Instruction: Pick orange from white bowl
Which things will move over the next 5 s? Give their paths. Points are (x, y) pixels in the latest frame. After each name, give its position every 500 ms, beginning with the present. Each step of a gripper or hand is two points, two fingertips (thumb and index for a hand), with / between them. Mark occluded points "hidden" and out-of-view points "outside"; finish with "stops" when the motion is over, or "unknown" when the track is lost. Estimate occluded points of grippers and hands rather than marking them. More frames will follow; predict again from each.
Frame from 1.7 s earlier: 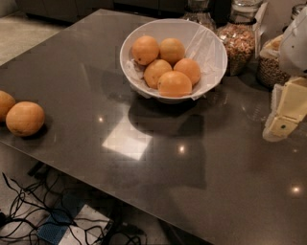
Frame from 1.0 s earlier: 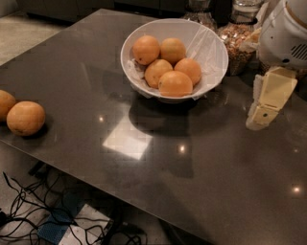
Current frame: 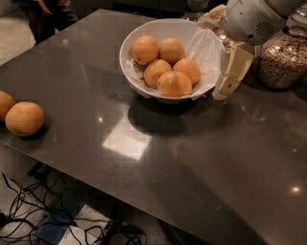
robot gripper: (218, 97)/(199, 23) (204, 91)/(192, 20) (188, 82)/(184, 15) (176, 74)/(178, 10) (172, 72)/(175, 10) (165, 69)/(169, 10) (157, 66)/(163, 10) (153, 65)/(161, 13) (151, 66)/(162, 12) (149, 66)/(162, 13) (142, 65)/(161, 19)
human hand on the left: (51, 13)/(47, 15) (114, 11)/(112, 14) (123, 9)/(121, 11) (109, 7)/(107, 10) (102, 8)/(99, 12) (106, 7)/(102, 11) (109, 6)/(106, 10) (113, 7)/(111, 11) (114, 7)/(111, 11) (113, 7)/(109, 12) (108, 8)/(101, 13)
human hand on the right: (60, 4)/(65, 6) outside outside (169, 11)/(171, 17) (164, 11)/(168, 17) (163, 8)/(167, 15) (162, 6)/(165, 13) (161, 7)/(163, 15) (162, 7)/(165, 15) (157, 13)/(161, 18) (154, 13)/(159, 19)

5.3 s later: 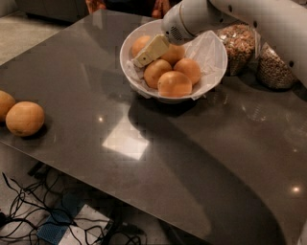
orange: (145, 50) (145, 50) (145, 50) (145, 50) (145, 50) (145, 49) (146, 48) (154, 41) (166, 33) (176, 33) (185, 38)
robot gripper: (137, 64)/(160, 23) (133, 62)/(156, 27) (132, 62)/(153, 32) (133, 63)/(151, 36) (135, 64)/(150, 38) (135, 62)/(151, 38) (136, 62)/(152, 37) (144, 54)/(160, 29) (157, 48)/(170, 20) (168, 49)/(179, 18) (176, 56)/(188, 23)
human hand on the left: (104, 8)/(95, 14) (98, 9)/(88, 17) (99, 7)/(87, 17) (98, 8)/(87, 18) (99, 6)/(86, 18) (101, 7)/(92, 14) (113, 4)/(109, 8) outside outside outside outside
human hand on the right: (153, 13)/(158, 19) (153, 13)/(158, 19) (154, 6)/(160, 12) outside (153, 12)/(157, 17) (149, 13)/(154, 18) outside (130, 11)/(137, 14) outside outside outside

